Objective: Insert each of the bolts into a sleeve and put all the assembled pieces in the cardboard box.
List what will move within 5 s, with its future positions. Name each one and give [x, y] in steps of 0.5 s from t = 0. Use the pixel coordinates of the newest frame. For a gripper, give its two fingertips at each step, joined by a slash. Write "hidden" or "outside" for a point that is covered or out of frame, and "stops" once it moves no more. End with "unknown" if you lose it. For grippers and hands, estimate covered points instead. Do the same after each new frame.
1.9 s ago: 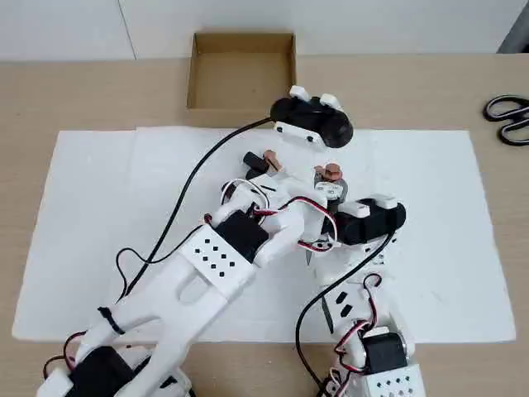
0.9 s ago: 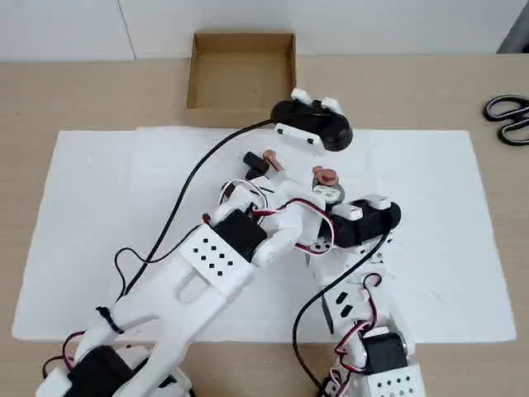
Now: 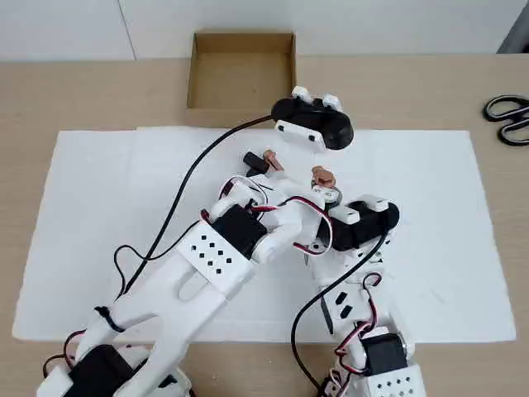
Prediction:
copper-colored bolt: [325, 189] hidden hidden [338, 199] [322, 92] [303, 64] hidden hidden hidden [277, 90] hidden
black sleeve: [325, 229] [326, 229] [331, 221] [339, 207] [321, 95] hidden hidden hidden hidden [276, 96] [276, 96]
left gripper: [336, 194]/[331, 189] [340, 210]/[335, 195] [306, 191]/[304, 178] [250, 159]/[255, 148] [249, 166]/[253, 160] [248, 168]/[252, 161] [248, 168]/[251, 161] [248, 168]/[252, 162] [249, 170]/[252, 164] [264, 177]/[268, 171] [249, 181]/[253, 175]
right gripper: [315, 228]/[334, 223] [316, 228]/[335, 223] [320, 216]/[339, 214] [327, 197]/[347, 198] [310, 93]/[330, 90] [281, 67]/[299, 63] [259, 70]/[277, 65] [257, 64]/[282, 57] [256, 40]/[300, 31] [295, 62]/[331, 55] [304, 105]/[337, 97]

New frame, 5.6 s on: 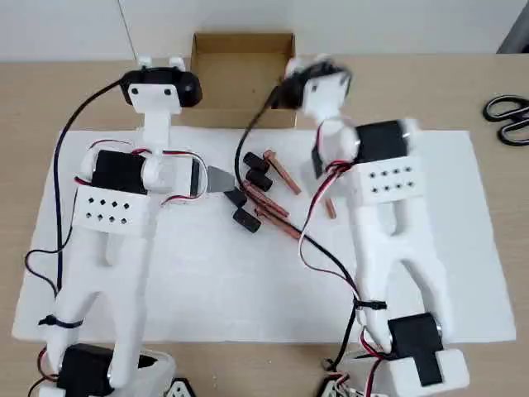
left gripper: [231, 185]/[235, 179] [198, 195]/[202, 190] [165, 204]/[170, 201] [145, 210]/[150, 207] [147, 212]/[151, 209] [148, 213]/[152, 210] [148, 213]/[152, 210] [148, 213]/[152, 210] [167, 208]/[172, 206] [228, 206]/[249, 202] [283, 207]/[319, 203]
right gripper: [316, 157]/[343, 149] [280, 183]/[307, 170] [245, 209]/[272, 191] [227, 230]/[253, 207] [235, 235]/[255, 212] [239, 235]/[253, 213] [240, 233]/[251, 214] [240, 232]/[250, 214] [232, 207]/[246, 194] [305, 195]/[321, 188] [363, 186]/[380, 184]

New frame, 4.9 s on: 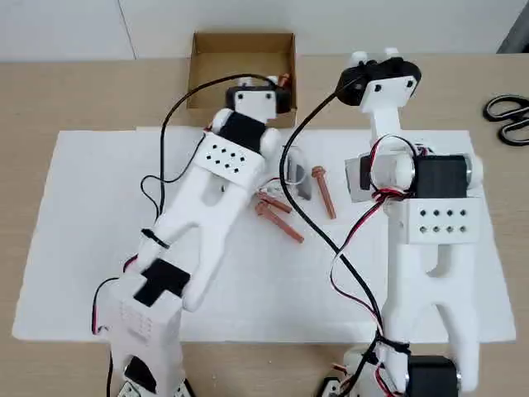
copper-colored bolt: [279, 222] [279, 222] [279, 222] [279, 222] [279, 222] [279, 222] [279, 222] [269, 232] [265, 232] [264, 197] [250, 175]
left gripper: [277, 203]/[310, 198] [272, 224]/[319, 217] [251, 229]/[302, 215] [247, 227]/[294, 210] [249, 229]/[294, 212] [246, 223]/[279, 213] [253, 228]/[281, 221] [261, 229]/[274, 226] [261, 227]/[271, 226] [260, 185]/[270, 185] [246, 162]/[256, 162]
right gripper: [364, 185]/[381, 184] [361, 187]/[378, 185] [360, 187]/[378, 185] [360, 187]/[378, 185] [360, 187]/[378, 185] [360, 187]/[378, 185] [360, 187]/[378, 185] [360, 187]/[378, 185] [360, 187]/[378, 185] [343, 194]/[360, 190] [328, 200]/[346, 197]

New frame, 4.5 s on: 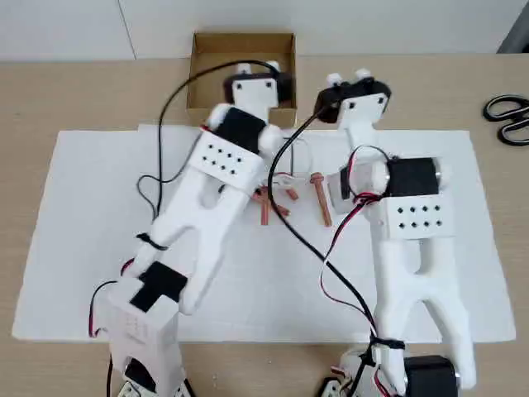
copper-colored bolt: [264, 197] [250, 175] [254, 166] [289, 151] [281, 169] [276, 174] [289, 164] [304, 168] [305, 171] [307, 176] [310, 189]
black sleeve: hidden hidden [327, 204] [326, 204] [324, 208] [320, 211] [315, 214] [313, 220] stops
left gripper: [260, 185]/[270, 185] [246, 162]/[256, 162] [250, 154]/[260, 154] [286, 141]/[296, 141] [279, 158]/[289, 158] [275, 172]/[286, 170] [289, 167]/[300, 162] [305, 172]/[316, 168] [307, 175]/[318, 170] [309, 179]/[320, 174] [311, 191]/[320, 187]
right gripper: [343, 194]/[360, 190] [328, 200]/[346, 197] [316, 203]/[336, 203] [313, 202]/[334, 204] [312, 207]/[332, 208] [308, 209]/[329, 210] [304, 215]/[324, 212] [301, 222]/[322, 217] stops

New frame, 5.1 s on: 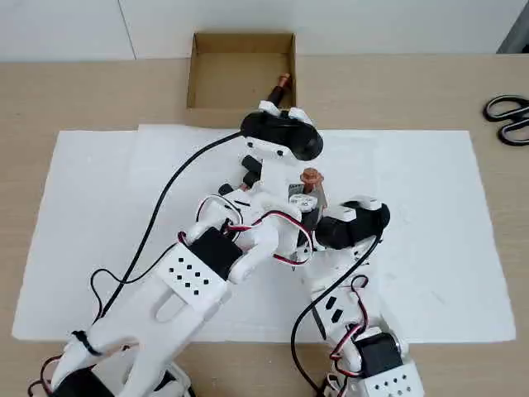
copper-colored bolt: [310, 191] [310, 199] [311, 207] [323, 202] [322, 140] [316, 68] hidden hidden hidden hidden hidden
black sleeve: [312, 223] hidden hidden [327, 208] [322, 146] [311, 74] [279, 79] [270, 75] [266, 80] [246, 102] hidden
left gripper: [311, 193]/[320, 189] [311, 204]/[318, 196] [311, 216]/[317, 204] [275, 187]/[282, 168] [258, 182]/[264, 166] [244, 187]/[248, 178] [218, 189]/[222, 181] stops
right gripper: [301, 224]/[322, 219] [301, 224]/[322, 219] [302, 223]/[322, 218] [311, 207]/[333, 207] [310, 144]/[331, 144] [300, 77]/[320, 73] [270, 84]/[289, 78] [260, 82]/[280, 75] [259, 84]/[282, 77] [258, 81]/[297, 70] [269, 52]/[314, 44]

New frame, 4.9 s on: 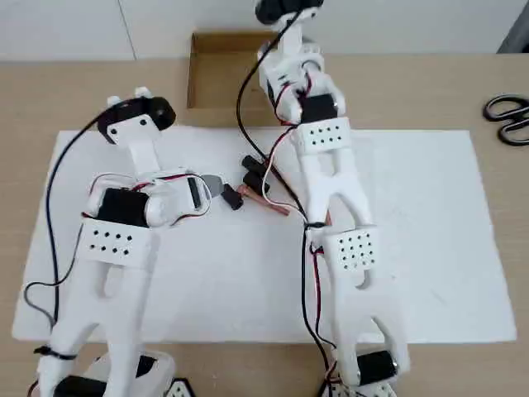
copper-colored bolt: [322, 198] [322, 198] [322, 198] [322, 198] [322, 198] [322, 198] [322, 198] [322, 198] [325, 192] [329, 183] [331, 178]
left gripper: [218, 189]/[222, 181] [240, 192]/[244, 184] [241, 194]/[246, 186] [262, 205]/[269, 194] [288, 213]/[305, 199] [312, 215]/[339, 208] [317, 211]/[344, 206] [319, 207]/[335, 204] [322, 195]/[334, 193] [325, 182]/[336, 181] [326, 174]/[337, 173]
right gripper: [263, 48]/[309, 39] [312, 82]/[347, 78] [316, 87]/[350, 83] [326, 173]/[355, 169] [387, 208]/[409, 209] [407, 250]/[427, 254] [410, 261]/[430, 266] stops

